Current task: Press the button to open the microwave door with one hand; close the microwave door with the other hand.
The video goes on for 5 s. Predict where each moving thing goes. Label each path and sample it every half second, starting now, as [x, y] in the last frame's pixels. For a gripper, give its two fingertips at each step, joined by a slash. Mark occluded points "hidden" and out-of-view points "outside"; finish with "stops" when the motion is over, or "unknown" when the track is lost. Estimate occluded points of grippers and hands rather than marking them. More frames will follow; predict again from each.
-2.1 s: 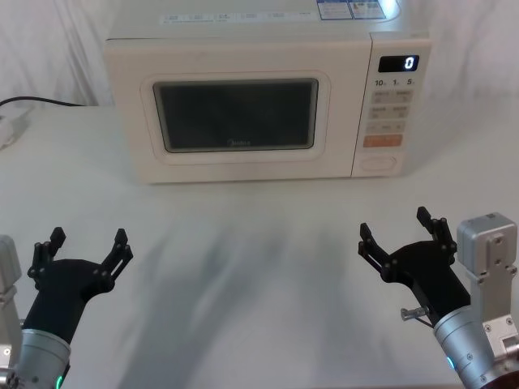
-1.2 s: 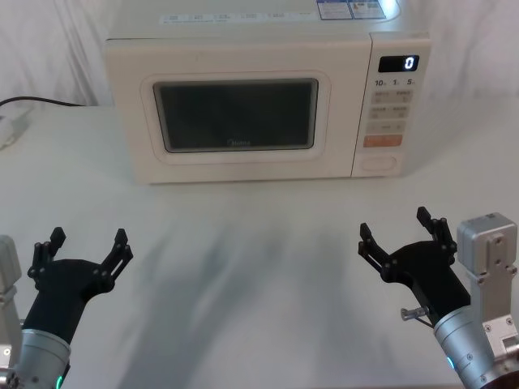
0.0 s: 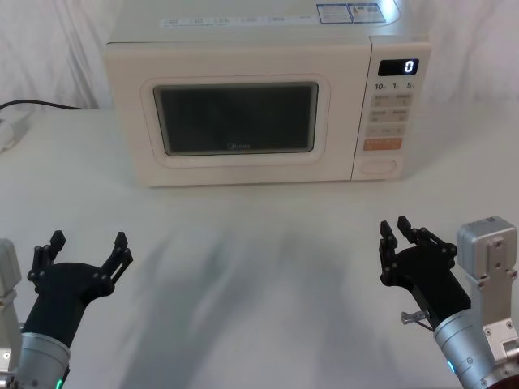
robot's right gripper: [385, 222]/[400, 218] [393, 222]/[395, 222] [395, 221]/[396, 221] [389, 206]/[390, 206] [380, 186]/[382, 186] [382, 170]/[383, 169] [375, 164]/[377, 164] [375, 164]/[377, 164] [379, 161]/[381, 161] stops

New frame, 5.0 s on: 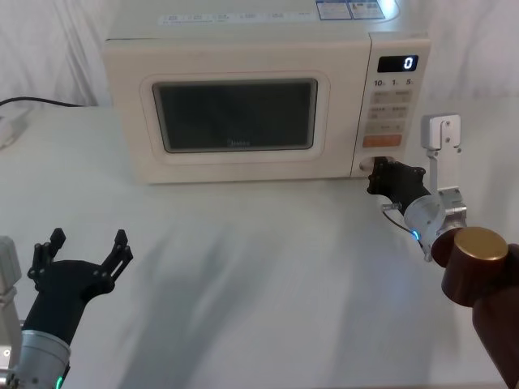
white microwave door with window: [238, 111] [235, 118] [219, 152] [183, 176] [173, 181] stops
robot's right gripper: [378, 158]/[380, 158] [377, 156]/[378, 156] [376, 154]/[378, 154] [380, 160]/[381, 160] [383, 176]/[384, 176] [382, 188]/[384, 187] [385, 191]/[387, 191] [383, 191]/[388, 190] [372, 190]/[396, 186] [361, 193]/[408, 184] [360, 193]/[409, 184]

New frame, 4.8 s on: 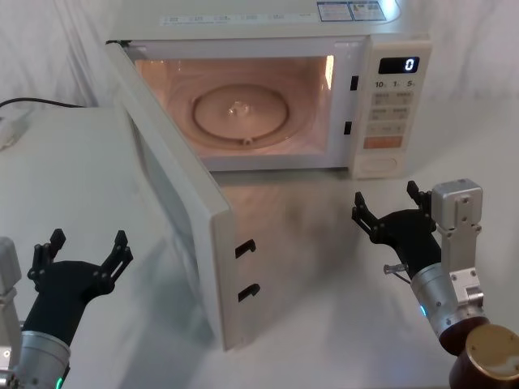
robot's left gripper: [67, 237]/[123, 239] [67, 237]/[123, 239] [67, 237]/[123, 239] [67, 237]/[123, 239] [67, 237]/[123, 239] [70, 237]/[121, 238] [82, 237]/[108, 238] [93, 241]/[94, 241] [93, 241]/[94, 241] [92, 228]/[94, 228] [87, 195]/[88, 195]
robot's right gripper: [360, 193]/[409, 184] [359, 194]/[409, 185] [376, 189]/[427, 183] [391, 187]/[442, 185] stops

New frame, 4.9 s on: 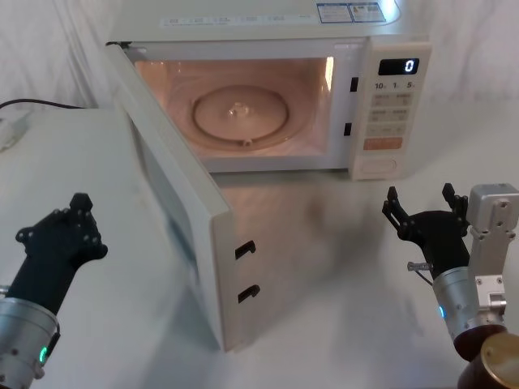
white microwave door with window: [172, 182] [172, 182] [172, 182] [172, 182] [181, 178] [202, 167] [219, 154] [229, 143] [233, 134] [236, 126] [238, 120]
robot's left gripper: [88, 201]/[89, 201] [85, 173]/[87, 173] [97, 159]/[98, 159] [121, 152]/[122, 152] [150, 140]/[152, 141] [177, 131]/[178, 132] [202, 118]/[204, 118] [232, 103]/[233, 103] [249, 92]/[250, 92] [251, 88]/[253, 88] [260, 82]/[261, 83]

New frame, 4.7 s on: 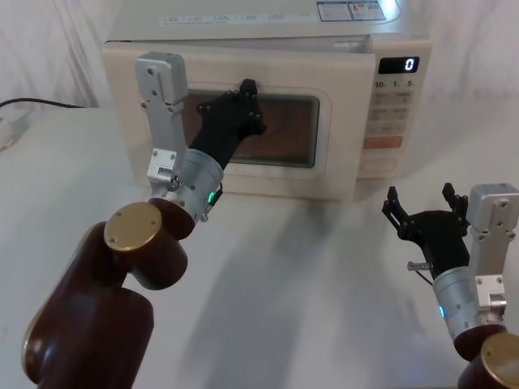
white microwave door with window: [238, 122] [238, 119] [238, 116] [238, 113] stops
robot's left gripper: [255, 87]/[256, 87] [261, 80]/[262, 80] [265, 80]/[266, 81] [269, 78]/[270, 78] [268, 77]/[269, 77] [270, 77]/[271, 77] [270, 80]/[272, 80] [252, 108]/[254, 108] [214, 144]/[215, 144] [168, 180]/[170, 180] [145, 202]/[147, 202]

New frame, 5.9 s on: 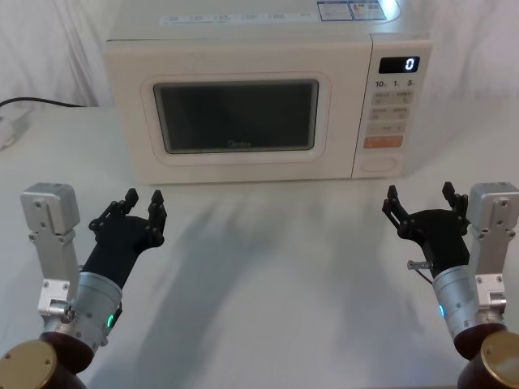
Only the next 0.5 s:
robot's left gripper: [140, 197]/[160, 199] [129, 196]/[172, 199]

